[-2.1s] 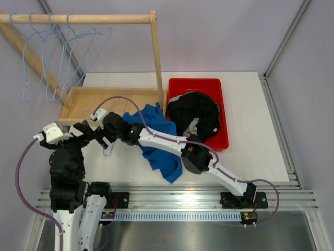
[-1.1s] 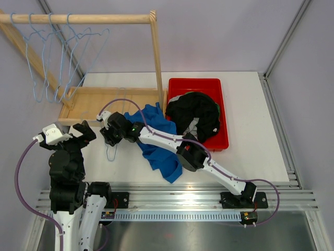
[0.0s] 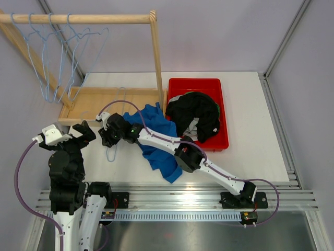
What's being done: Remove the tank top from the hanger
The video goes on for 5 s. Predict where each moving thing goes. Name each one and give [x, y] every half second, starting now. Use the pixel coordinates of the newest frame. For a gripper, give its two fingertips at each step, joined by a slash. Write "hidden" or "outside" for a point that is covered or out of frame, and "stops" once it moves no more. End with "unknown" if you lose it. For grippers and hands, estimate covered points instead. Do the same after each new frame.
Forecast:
light blue wire hanger: [108, 122] [100, 122] [99, 120] [112, 112] [126, 101] [127, 76] [112, 62] [107, 50] [108, 43] [112, 42] [116, 39]
robot's left gripper: [63, 131]/[84, 121] [63, 131]/[84, 121] [60, 133]/[81, 122] [51, 140]/[71, 127] [50, 141]/[70, 127] [51, 141]/[71, 127] [52, 140]/[72, 126] stops
robot's right gripper: [103, 145]/[108, 140] [106, 145]/[106, 145] [111, 139]/[111, 139] [124, 135]/[124, 135] [138, 127]/[138, 127] [133, 103]/[133, 103] [118, 92]/[118, 92] [114, 75]/[114, 75] [113, 68]/[113, 68] [114, 65]/[114, 65] [116, 63]/[116, 63]

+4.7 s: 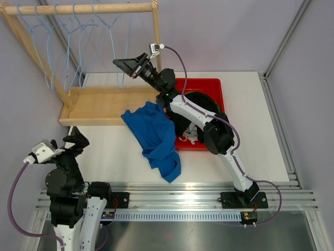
light blue wire hanger: [114, 38] [117, 40] [111, 43] [106, 42] [113, 42] [110, 42] [110, 43] [112, 44] [109, 44] [115, 43] [115, 43]
blue tank top: [154, 140] [154, 139] [154, 139] [154, 139] [154, 139] [154, 139] [154, 139] [156, 140] [155, 141] [163, 147] [190, 155]
robot's left gripper: [54, 139]/[74, 126] [55, 139]/[75, 127] [55, 139]/[75, 127] [54, 140]/[74, 127] [54, 140]/[74, 128] [55, 139]/[76, 127] [65, 133]/[86, 125] [72, 129]/[95, 125] stops
robot's right gripper: [114, 62]/[114, 62] [117, 64]/[117, 64] [113, 66]/[115, 69] [98, 83]/[107, 81] [119, 88]/[139, 83] [140, 128]/[157, 117] [146, 139]/[161, 129] [148, 153]/[162, 144] [155, 153]/[155, 153] [168, 159]/[168, 158] [192, 142]/[192, 142]

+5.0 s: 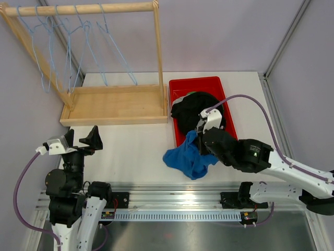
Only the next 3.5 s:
blue tank top: [193, 156] [204, 134] [213, 115] [212, 118] [212, 122] [212, 124] stops
robot's right gripper: [196, 139]/[196, 139] [216, 108]/[216, 108] [224, 92]/[224, 92] [213, 94]/[213, 94] [208, 111]/[211, 111] [202, 108]/[219, 109] [216, 103]/[235, 103] [227, 108]/[248, 109]

